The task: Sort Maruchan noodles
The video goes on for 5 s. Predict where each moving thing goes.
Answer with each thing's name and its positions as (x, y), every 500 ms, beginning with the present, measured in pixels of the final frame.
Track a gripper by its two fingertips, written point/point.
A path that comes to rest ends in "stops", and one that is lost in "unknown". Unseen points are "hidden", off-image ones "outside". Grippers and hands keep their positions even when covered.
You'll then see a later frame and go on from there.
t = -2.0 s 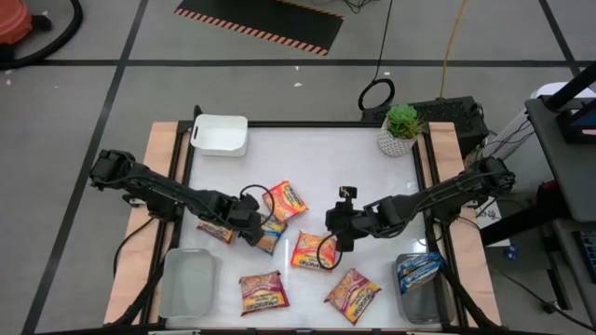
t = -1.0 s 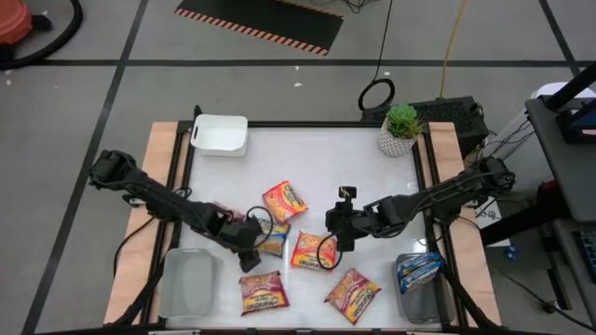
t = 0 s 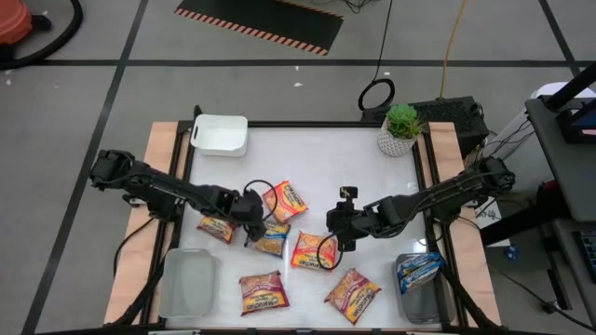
robot's left gripper: (250, 211)/(261, 225) (247, 212)/(258, 226) (257, 220)/(262, 229) (255, 214)/(260, 221) (248, 213)/(254, 220) (251, 212)/(258, 219) (254, 215)/(260, 221) (253, 213)/(259, 219) (251, 214)/(257, 220) (256, 218)/(261, 224) (261, 224)/(261, 225)

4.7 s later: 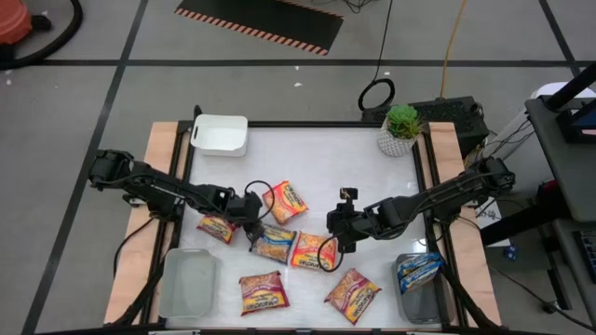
blue noodle packet: (273, 243) (275, 244) (276, 244) (276, 245) (276, 248) (276, 248) (277, 247) (283, 247) (309, 252) (341, 274) (372, 285)
robot's left gripper: (257, 223)/(259, 225) (265, 224)/(265, 224) (264, 226)/(264, 226) (265, 228)/(265, 228) (267, 233)/(267, 233) (268, 233)/(268, 233) (269, 229)/(270, 231) (271, 226)/(272, 236) (262, 223)/(263, 232) stops
robot's right gripper: (328, 220)/(329, 213) (328, 219)/(328, 212) (307, 234)/(308, 224) (285, 245)/(285, 226) (279, 250)/(277, 232) (281, 251)/(280, 240) (281, 242)/(281, 239) (286, 240)/(286, 237) (316, 246)/(316, 243) (348, 274)/(348, 270) (379, 283)/(379, 279)

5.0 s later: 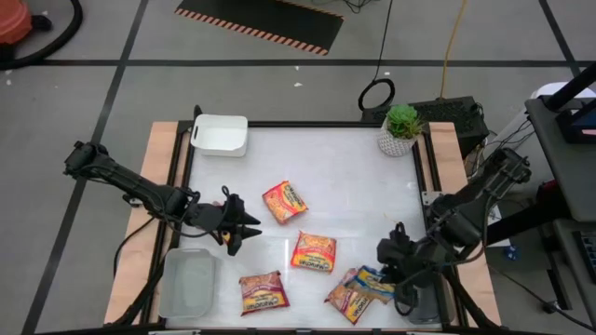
blue noodle packet: (372, 285) (404, 292) (419, 292) stops
robot's right gripper: (379, 283)/(379, 279) (412, 296)/(411, 291) (424, 291)/(423, 286) (428, 286)/(427, 282) (436, 281)/(435, 277) (429, 281)/(430, 274) (409, 289)/(409, 281) (376, 266)/(378, 258) (348, 259)/(349, 251) (338, 248)/(338, 239) (341, 247)/(342, 238)

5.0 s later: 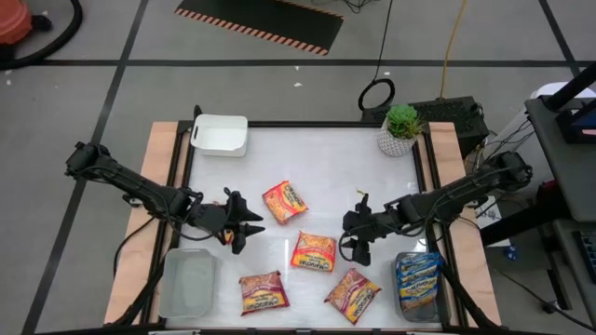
orange noodle packet: (314, 251) (314, 251) (314, 251) (314, 251) (313, 252) (313, 252) (310, 252) (306, 252) (305, 253) (310, 232) (317, 206)
robot's right gripper: (341, 247)/(342, 238) (337, 248)/(337, 240) (337, 248)/(336, 239) (335, 251)/(334, 237) (335, 250)/(334, 238) (338, 250)/(337, 238) (333, 250)/(332, 238) (328, 249)/(326, 242) (326, 247)/(326, 247) (323, 234)/(323, 234) (334, 201)/(334, 201)

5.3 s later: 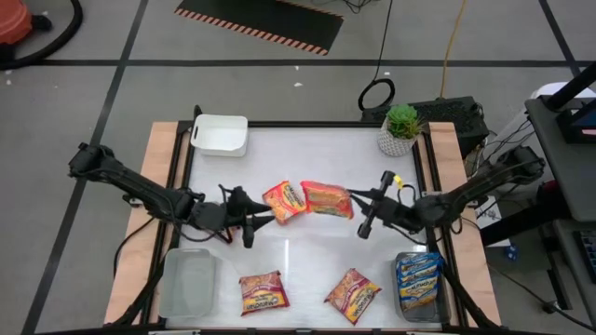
orange noodle packet: (327, 200) (337, 190) (340, 199) (340, 208) (345, 204) (352, 197) (353, 192) (354, 187) (354, 188) (354, 190) (340, 191)
robot's left gripper: (273, 208)/(276, 217) (298, 220)/(299, 232) (325, 223)/(329, 248) (330, 210)/(336, 236) (328, 200)/(335, 226) (329, 197)/(335, 220) (340, 195)/(345, 215) (338, 190)/(344, 210) (347, 189)/(351, 205) (348, 194)/(351, 204) (333, 194)/(336, 204)
robot's right gripper: (345, 190)/(345, 190) (359, 176)/(359, 176) (361, 184)/(361, 184) (360, 192)/(360, 192) (360, 186)/(360, 186) (374, 183)/(374, 183) (379, 180)/(379, 180) (379, 176)/(379, 176) (377, 170)/(377, 170) (374, 171)/(375, 171) (368, 162)/(374, 155)

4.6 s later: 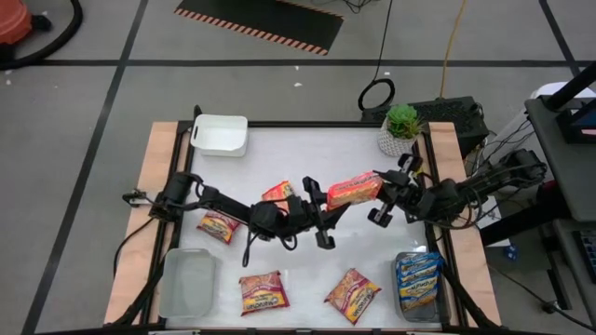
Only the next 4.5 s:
orange noodle packet: (354, 191) (337, 192) (309, 203) (294, 212) (289, 218) (287, 221) (288, 218) (290, 218) (291, 216) (295, 214)
robot's left gripper: (347, 195)/(350, 205) (328, 193)/(331, 203) (293, 191)/(296, 200) (285, 215)/(286, 224) (277, 218)/(278, 227) (277, 217)/(278, 226) (278, 215)/(280, 224) (282, 215)/(283, 224) (283, 206)/(286, 221) (273, 198)/(279, 220)
robot's right gripper: (372, 172)/(373, 170) (369, 161)/(374, 153) (350, 195)/(352, 187) (315, 216)/(316, 208) (309, 224)/(310, 210) (301, 224)/(301, 210) (295, 220)/(295, 207) (292, 220)/(292, 210) (293, 219)/(293, 210) (302, 218)/(301, 209)

